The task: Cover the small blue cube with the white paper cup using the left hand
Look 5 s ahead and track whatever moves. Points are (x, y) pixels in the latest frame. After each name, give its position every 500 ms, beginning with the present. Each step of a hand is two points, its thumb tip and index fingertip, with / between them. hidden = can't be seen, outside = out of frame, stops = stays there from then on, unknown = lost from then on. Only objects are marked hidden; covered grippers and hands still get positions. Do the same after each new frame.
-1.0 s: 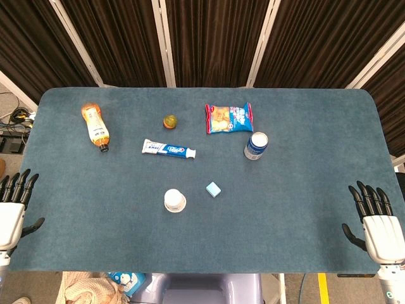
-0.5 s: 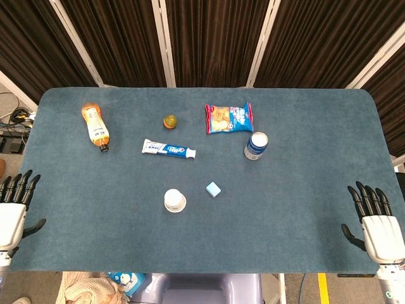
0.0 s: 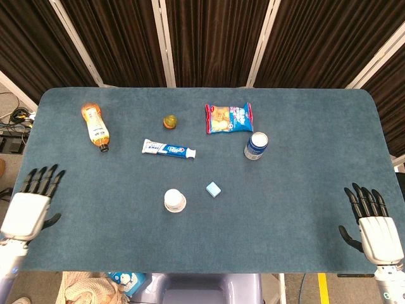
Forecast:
white paper cup: (175, 200) (175, 200) (175, 200) (175, 200) (181, 199) (192, 194) (199, 188) (209, 187) (213, 187) stops
left robot hand: (59, 215)/(64, 171) (111, 199)/(131, 160) (145, 199)/(167, 170) (165, 202)/(182, 178) (174, 204)/(188, 184) (185, 201)/(199, 179) (193, 195)/(207, 173) (202, 194)/(217, 172) (205, 197)/(225, 170) (190, 194)/(210, 159) (123, 199)/(131, 158)
right robot hand: (340, 227)/(346, 188) (338, 228)/(342, 190) (336, 229)/(340, 191) (335, 230)/(338, 191) (334, 230)/(338, 192) (336, 230)/(341, 192) (343, 232)/(349, 193) (349, 233)/(356, 194) (351, 233)/(360, 194) (351, 232)/(360, 194) (349, 229)/(357, 189)

